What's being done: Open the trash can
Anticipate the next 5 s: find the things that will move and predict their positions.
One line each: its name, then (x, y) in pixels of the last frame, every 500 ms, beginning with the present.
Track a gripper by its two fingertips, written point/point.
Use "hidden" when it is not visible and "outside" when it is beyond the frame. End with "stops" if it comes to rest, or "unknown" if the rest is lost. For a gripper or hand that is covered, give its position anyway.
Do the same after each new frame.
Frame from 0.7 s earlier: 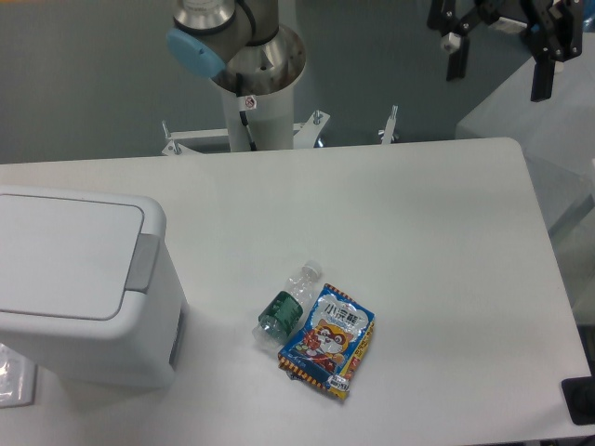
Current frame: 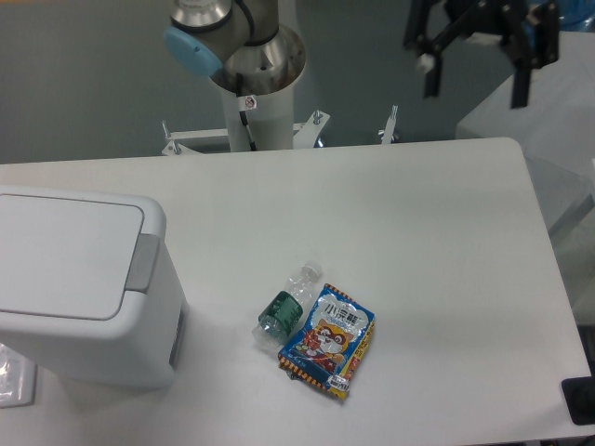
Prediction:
gripper: (525, 98)/(441, 89) (449, 153)/(368, 149) (354, 205)/(276, 190) (286, 235)/(210, 216) (240, 260)/(167, 236) (226, 276)/(155, 250) (216, 283)/(146, 257) (211, 288)/(142, 262) (212, 293)/(144, 267) stops

